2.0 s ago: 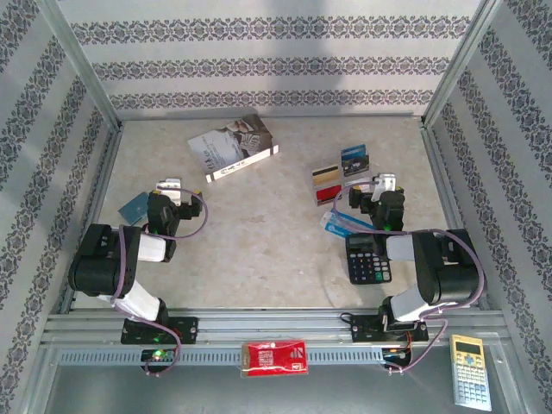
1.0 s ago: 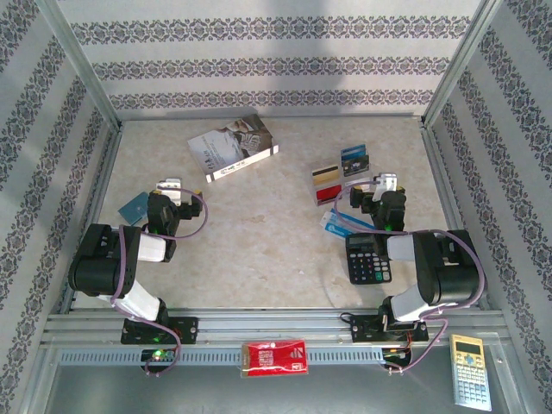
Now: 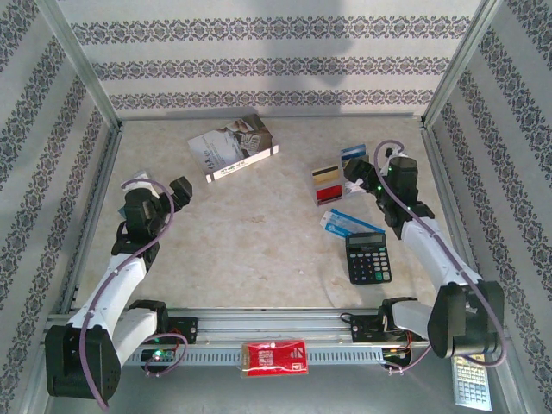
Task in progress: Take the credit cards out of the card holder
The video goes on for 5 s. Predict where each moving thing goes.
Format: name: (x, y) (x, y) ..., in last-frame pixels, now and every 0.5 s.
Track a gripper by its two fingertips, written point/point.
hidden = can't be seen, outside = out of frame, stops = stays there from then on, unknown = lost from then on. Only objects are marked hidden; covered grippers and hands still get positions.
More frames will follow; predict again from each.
teal card holder: (136, 208) (138, 208) (140, 209) (147, 211) (196, 230) (217, 238) (221, 242) (229, 248) (233, 251) (235, 251) (239, 244)
robot's left gripper: (157, 192)/(183, 180) (140, 210)/(167, 193) (131, 203)/(152, 184) (143, 210)/(161, 191) (197, 230)/(217, 214) (206, 214)/(229, 204) (202, 232)/(225, 227) (217, 256)/(232, 251) (217, 251)/(229, 246) (222, 257)/(233, 252) (229, 255)/(236, 250)
robot's right gripper: (351, 164)/(376, 176) (310, 179)/(333, 188) (299, 175)/(322, 184) (299, 176)/(321, 184) (297, 177)/(320, 185) (276, 201)/(297, 205) (263, 212)/(283, 216) (259, 218)/(277, 221) (245, 232)/(255, 233) (243, 239)/(247, 239) (245, 237)/(248, 237)

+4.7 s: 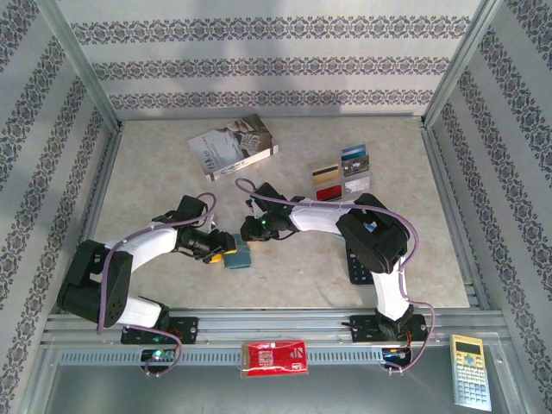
teal card holder: (236, 252) (240, 239) (245, 225) (246, 222) (246, 221) (246, 221) (245, 221) (244, 223) (243, 224) (243, 226) (253, 227)
robot's left gripper: (225, 256)/(235, 251) (233, 249)/(234, 248) (239, 224)/(239, 224) (240, 222)/(240, 222) (240, 223)/(240, 223) (239, 223)/(239, 223) (239, 224)/(239, 224) (239, 224)/(239, 224) (237, 226)/(237, 226) (237, 227)/(237, 227) (213, 230)/(233, 219)
robot's right gripper: (244, 238)/(248, 238) (250, 233)/(255, 234) (246, 214)/(258, 214) (244, 216)/(255, 216) (248, 219)/(257, 219) (271, 216)/(278, 216) (257, 212)/(266, 213) (254, 222)/(261, 222) (258, 225)/(263, 225) (257, 225)/(259, 225) (268, 221)/(268, 221)

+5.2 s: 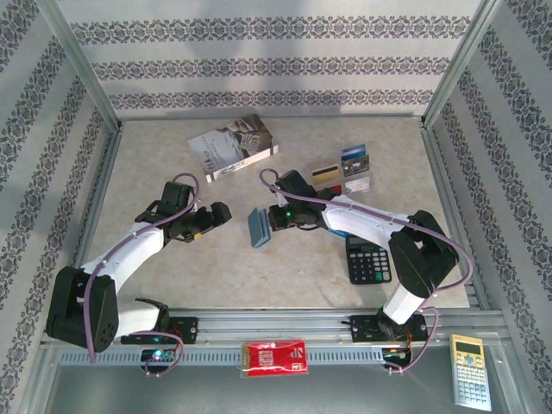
teal card holder: (260, 228) (245, 230) (244, 230) (249, 229) (252, 229) (252, 229) (253, 230) (255, 230) stops
robot's left gripper: (205, 229)/(228, 217) (183, 222)/(206, 208) (202, 225)/(214, 217) (243, 222)/(247, 220) (259, 219)/(259, 219) (260, 220)/(260, 220) (256, 218)/(257, 217) (231, 233)/(239, 229) (236, 234)/(239, 233) (239, 233)/(239, 233) (244, 230)/(244, 230)
robot's right gripper: (272, 221)/(273, 221) (247, 216)/(247, 216) (267, 218)/(267, 218) (282, 221)/(282, 221) (282, 220)/(287, 220) (275, 215)/(277, 215) (274, 228)/(276, 229) (272, 228)/(276, 229) (272, 228)/(276, 229) (270, 228)/(274, 228) (258, 233)/(266, 233)

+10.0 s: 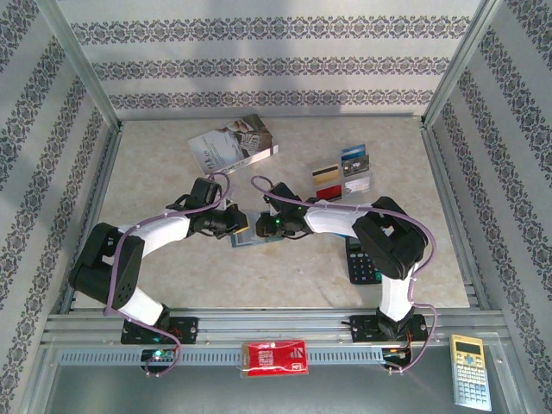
teal card holder: (257, 228) (258, 228) (258, 228) (259, 227) (260, 225) (264, 221) (266, 216) (268, 216) (272, 229) stops
robot's left gripper: (248, 226)/(249, 226) (251, 224)/(252, 224) (251, 224)/(252, 224) (251, 224)/(252, 224) (246, 228)/(250, 226) (241, 228)/(248, 224) (241, 226)/(249, 223) (236, 230)/(245, 225) (231, 238)/(241, 231) (235, 237)/(241, 232) (237, 237)/(243, 233)
robot's right gripper: (260, 232)/(267, 232) (258, 235)/(269, 235) (253, 233)/(265, 233) (253, 233)/(262, 233) (258, 233)/(266, 233) (268, 225)/(276, 226) (276, 217)/(286, 218) (267, 209)/(278, 207) (269, 232)/(283, 235) (262, 224)/(283, 225) (260, 228)/(282, 228)

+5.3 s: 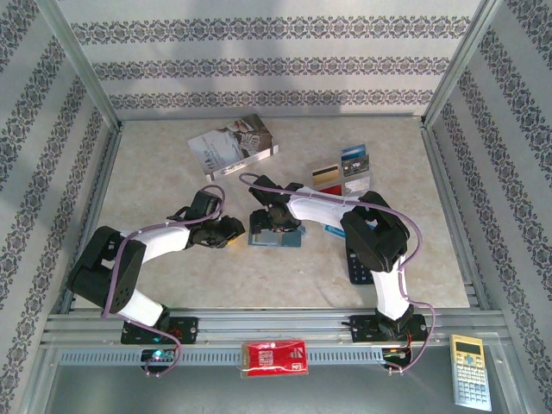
robot's left gripper: (237, 237)/(244, 233) (241, 232)/(246, 229) (257, 232)/(257, 231) (259, 235)/(259, 235) (262, 240)/(262, 240) (264, 240)/(264, 240) (263, 239)/(263, 239) (264, 237)/(264, 237) (267, 220)/(269, 217) (264, 227)/(267, 226) (264, 227)/(265, 227)
robot's right gripper: (259, 229)/(283, 228) (265, 229)/(280, 228) (265, 228)/(281, 228) (266, 228)/(281, 228) (266, 227)/(280, 228) (266, 227)/(280, 228) (266, 226)/(284, 227) (285, 220)/(304, 223) (283, 216)/(292, 220) (282, 225)/(288, 228) (281, 228)/(285, 230)

